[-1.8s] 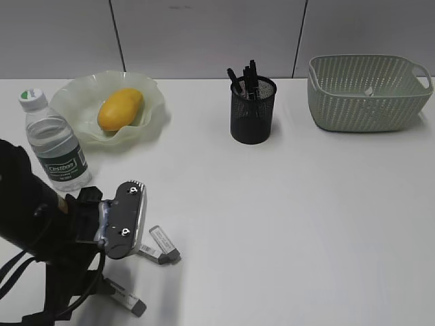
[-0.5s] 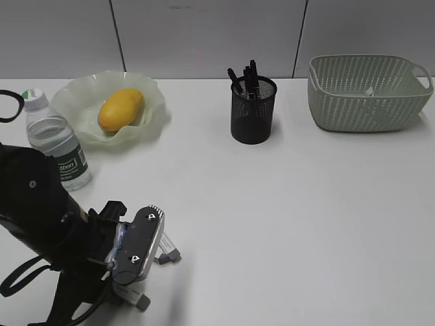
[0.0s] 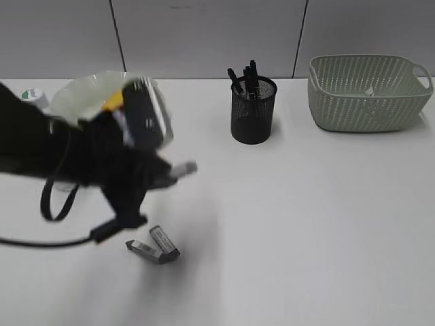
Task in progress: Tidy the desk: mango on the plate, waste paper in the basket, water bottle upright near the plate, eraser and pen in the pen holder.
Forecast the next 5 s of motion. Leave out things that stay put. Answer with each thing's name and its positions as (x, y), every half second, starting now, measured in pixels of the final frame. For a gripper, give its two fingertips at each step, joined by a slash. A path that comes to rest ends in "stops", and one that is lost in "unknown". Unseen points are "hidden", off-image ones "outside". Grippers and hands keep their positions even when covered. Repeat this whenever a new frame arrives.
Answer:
grey and white eraser: (178, 173) (249, 28) (263, 33) (261, 95) (262, 116) (262, 120) (262, 120) (262, 120) hidden hidden hidden
robot's left gripper: (163, 188)/(165, 199) (244, 36)/(251, 39) (256, 40)/(262, 43) (249, 49)/(268, 57) (240, 11)/(251, 16) (31, 113)/(39, 116) outside stops
robot's right gripper: outside outside outside outside outside outside outside outside (303, 210)/(323, 198) (163, 215)/(182, 196) (133, 264)/(150, 240)

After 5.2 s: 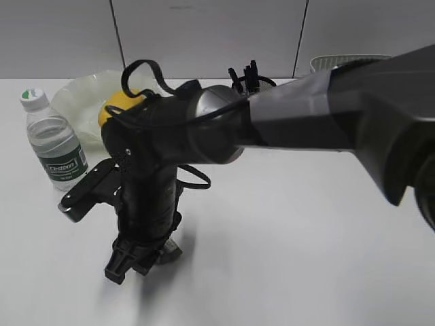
grey and white eraser with barcode: (148, 252) (207, 154) (252, 78) (250, 77) (245, 88) hidden hidden hidden hidden hidden hidden
grey and white eraser: (167, 242) (167, 242) (167, 242) (167, 242) (167, 242) (167, 242) (167, 242) (167, 242) (167, 242) (179, 237) (200, 229)
robot's left gripper: outside outside outside outside outside outside outside (10, 216)/(16, 246) (141, 211)/(129, 238) (159, 221)/(148, 242) (165, 234)/(161, 243)
robot's right gripper: (138, 267)/(154, 244) (142, 182)/(148, 177) (248, 64)/(254, 62) (245, 60)/(251, 58) (248, 80)/(276, 67) (414, 175)/outside outside stops

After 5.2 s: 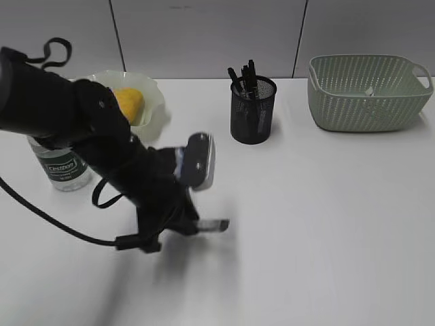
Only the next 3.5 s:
grey and white eraser: (208, 225) (250, 70) (257, 74) (255, 107) (254, 123) stops
robot's left gripper: (194, 219)/(193, 228) (241, 59)/(248, 62) (250, 64)/(257, 67) (234, 35)/(260, 45) (178, 60)/(193, 69) (9, 161)/(24, 168) outside outside

